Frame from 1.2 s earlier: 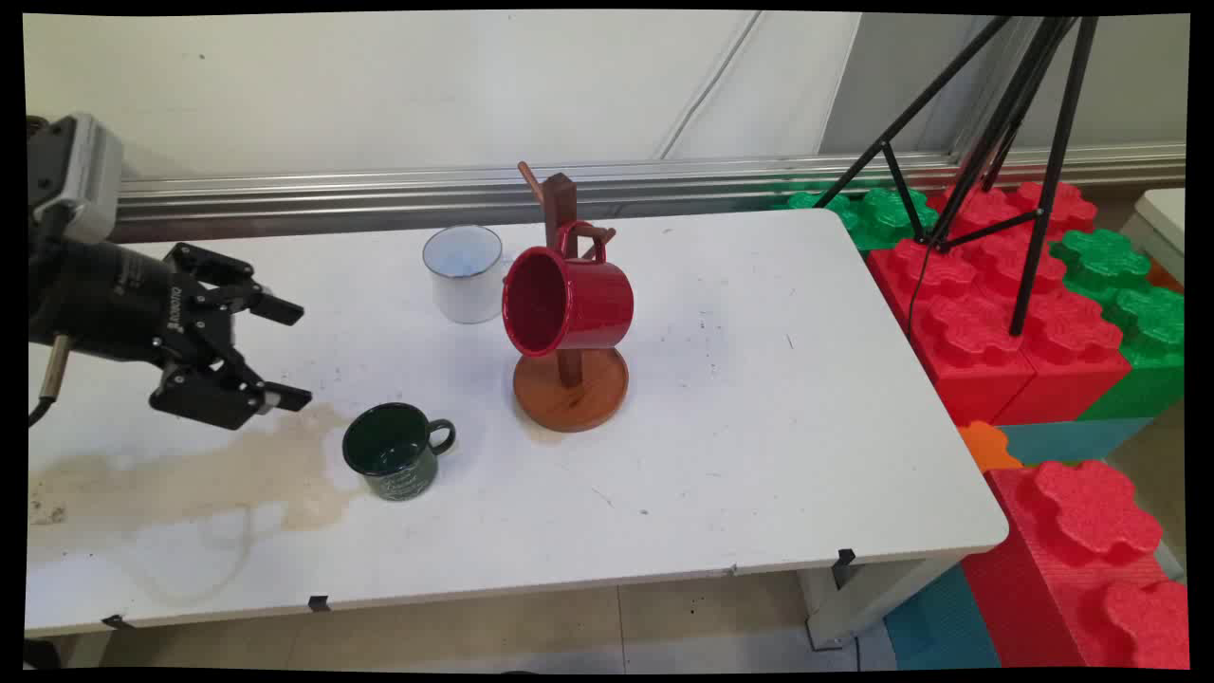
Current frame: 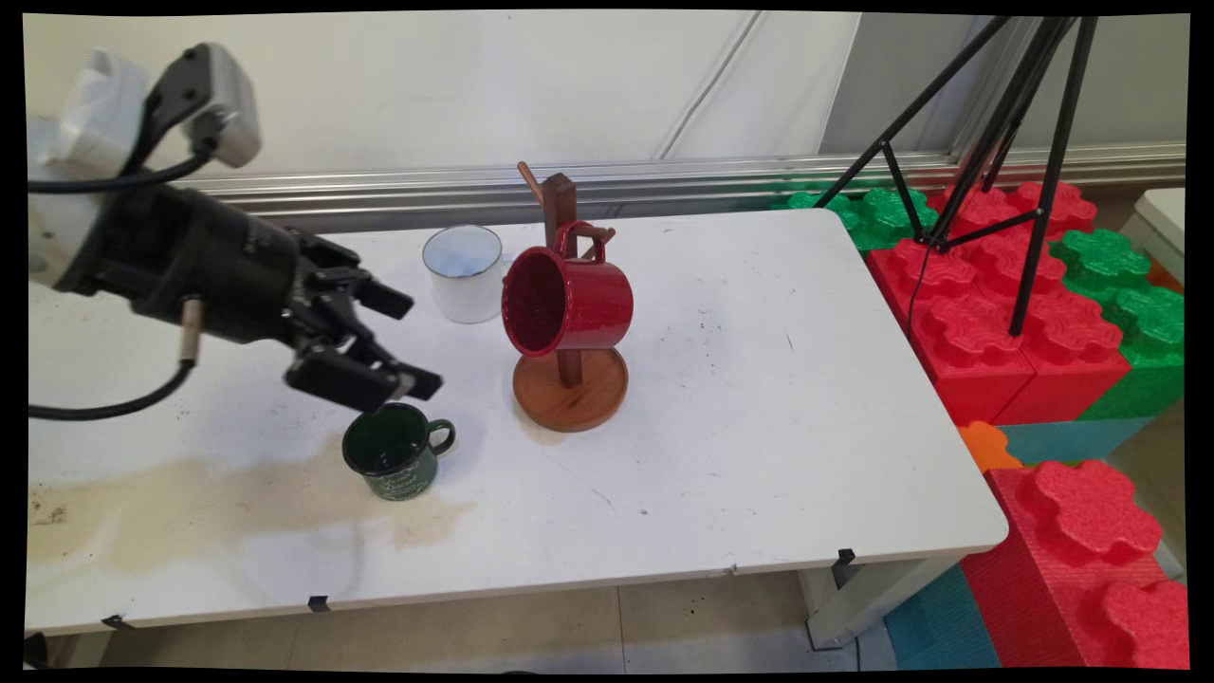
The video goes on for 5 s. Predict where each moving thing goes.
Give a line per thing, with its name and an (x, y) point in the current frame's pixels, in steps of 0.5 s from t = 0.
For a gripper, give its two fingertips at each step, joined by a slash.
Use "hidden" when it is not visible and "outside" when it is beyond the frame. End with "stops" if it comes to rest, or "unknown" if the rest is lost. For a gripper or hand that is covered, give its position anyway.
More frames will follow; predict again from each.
black robot gripper: (412, 305)/(440, 383) (466, 300)/(498, 369) (519, 297)/(555, 355) (571, 304)/(605, 343) (598, 309)/(630, 340) (605, 310)/(633, 337) (606, 312)/(628, 333) (598, 315)/(608, 327) (587, 317)/(593, 324) (586, 318)/(591, 327) (596, 322)/(602, 331)

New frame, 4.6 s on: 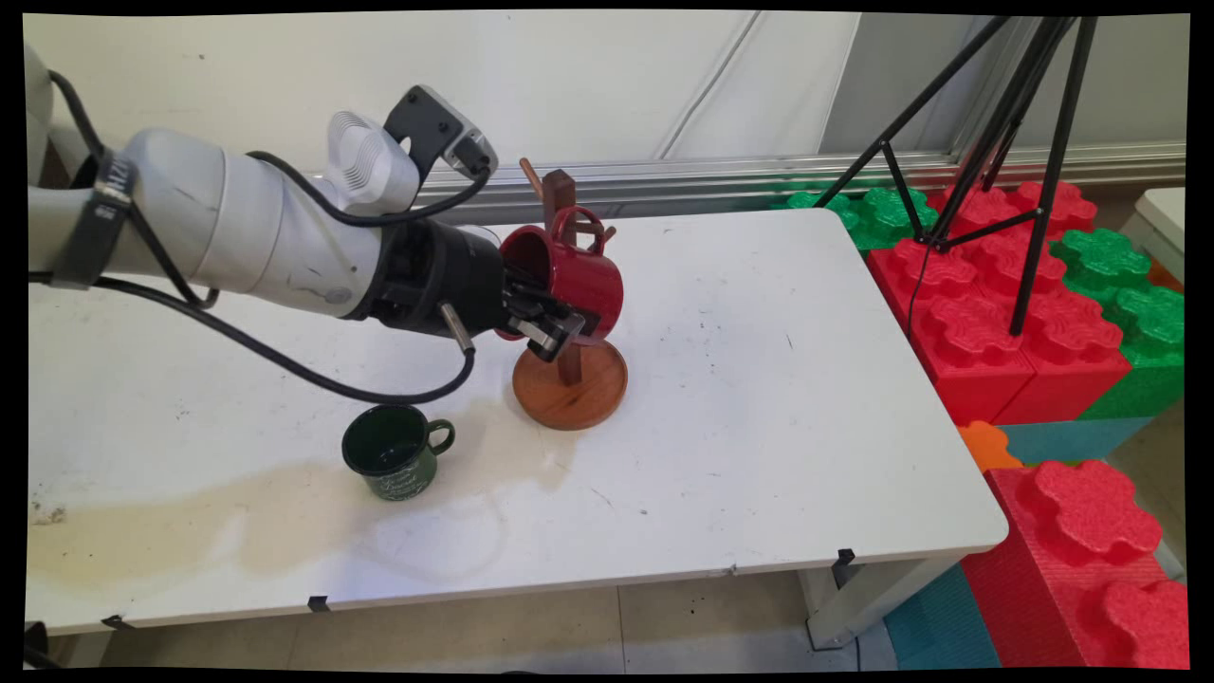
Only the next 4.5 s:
red mug: (558, 283) (570, 281) (561, 318) (539, 361) (503, 400) (489, 427) (502, 442) (507, 450) (513, 458) (516, 463)
black robot gripper: (586, 319)/(592, 328) (599, 322)/(604, 332) (584, 367)/(587, 376) (556, 414)/(557, 424) (514, 453)/(514, 463) (494, 479)/(494, 488) (505, 490)/(506, 498) (509, 492)/(509, 500) stops

